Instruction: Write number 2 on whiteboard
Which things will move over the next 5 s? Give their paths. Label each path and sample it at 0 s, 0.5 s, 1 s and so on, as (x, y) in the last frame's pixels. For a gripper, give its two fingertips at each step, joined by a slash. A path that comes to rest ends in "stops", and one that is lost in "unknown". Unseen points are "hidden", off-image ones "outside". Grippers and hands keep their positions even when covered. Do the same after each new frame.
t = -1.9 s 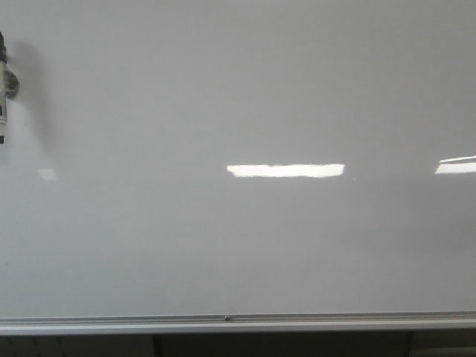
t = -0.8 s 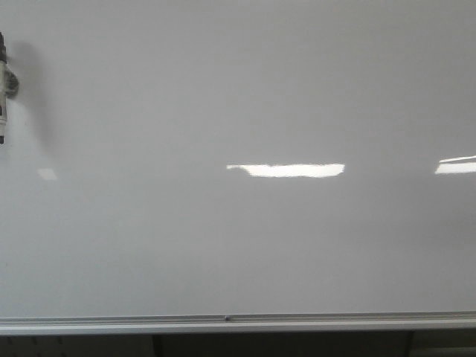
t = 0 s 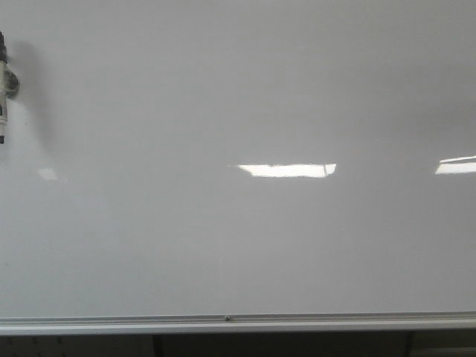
black and white marker: (4, 86) (4, 86) (4, 86) (4, 86) (4, 86) (4, 86) (4, 86) (4, 86) (4, 83) (5, 72) (9, 2)
left gripper: outside outside outside outside outside outside (33, 105)/(0, 103) (32, 105)/(0, 103) (19, 114)/(0, 111) (9, 110)/(0, 106) (2, 29)/(0, 25)

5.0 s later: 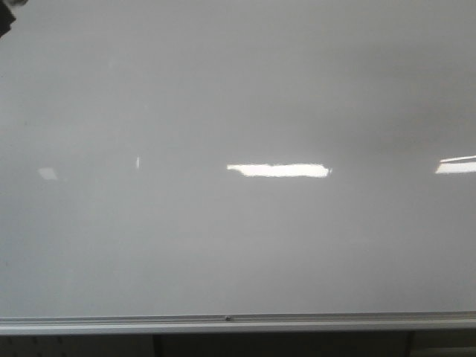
black and white marker: (9, 1) (108, 6) (198, 44) (203, 39) (225, 43) (291, 36) (411, 9) (400, 15) (386, 25) (379, 46) (394, 57)
left gripper: (2, 28)/(0, 24) (105, 50)/(97, 43) (176, 113)/(166, 103) (180, 110)/(170, 100) (166, 86)/(148, 76) (155, 69)/(130, 58) outside outside outside outside outside
right gripper: outside (433, 43)/(400, 19) (324, 7)/(281, 0) (297, 1)/(276, 0) (298, 9)/(283, 2) (303, 16)/(289, 3) outside (418, 6)/(416, 0) (402, 19)/(397, 11) (390, 43)/(381, 35) (407, 72)/(397, 59)

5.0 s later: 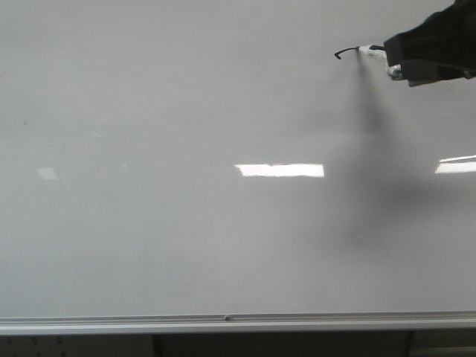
black and white marker: (394, 57) (381, 105) (410, 79) (428, 62) (418, 55) (416, 52) (385, 60) (224, 74) (34, 28) (9, 34) (4, 49)
left gripper: outside outside outside outside (338, 22)/(301, 39) (369, 101)/(331, 98) (342, 117)/(316, 118) (185, 108)/(171, 101) (18, 49)/(8, 46) (8, 44)/(1, 44) (13, 65)/(0, 64)
right gripper: (408, 73)/(397, 60) (396, 124)/(387, 110) outside outside outside outside outside outside outside outside outside

